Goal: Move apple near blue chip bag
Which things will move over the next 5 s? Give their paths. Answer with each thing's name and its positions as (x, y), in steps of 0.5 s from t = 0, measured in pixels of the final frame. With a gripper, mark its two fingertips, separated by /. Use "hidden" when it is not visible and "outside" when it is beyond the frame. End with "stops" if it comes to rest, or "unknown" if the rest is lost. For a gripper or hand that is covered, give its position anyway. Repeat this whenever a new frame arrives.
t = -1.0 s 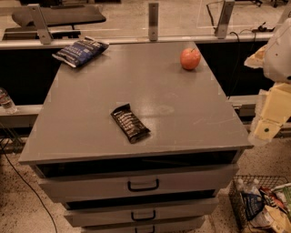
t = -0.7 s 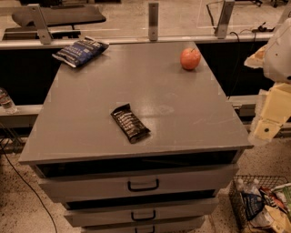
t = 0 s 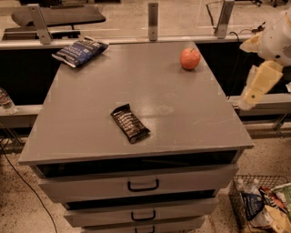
robot gripper: (243, 106)/(241, 47) (227, 88)/(234, 40) (223, 87)/(231, 42) (206, 81)/(221, 44) (188, 74)/(211, 46) (181, 61)/(194, 45) (179, 58)/(188, 46) (179, 59)/(187, 48) (179, 63)/(185, 51) (181, 61)/(184, 52) (180, 59)/(184, 50)

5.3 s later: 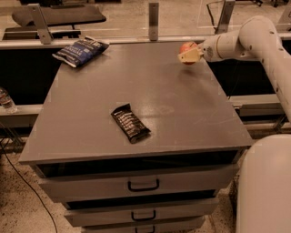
red apple: (189, 53) (158, 53) (127, 53) (102, 52) (88, 49) (84, 54) (85, 57) stops
robot gripper: (180, 58)/(183, 49) (149, 59)/(152, 49) (118, 60)/(122, 50) (93, 60)/(96, 49) (79, 56)/(82, 46) (74, 60)/(79, 50) (76, 62)/(80, 52) (77, 63)/(81, 53) (76, 66)/(81, 50) (89, 62)/(96, 47) (115, 55)/(122, 43)

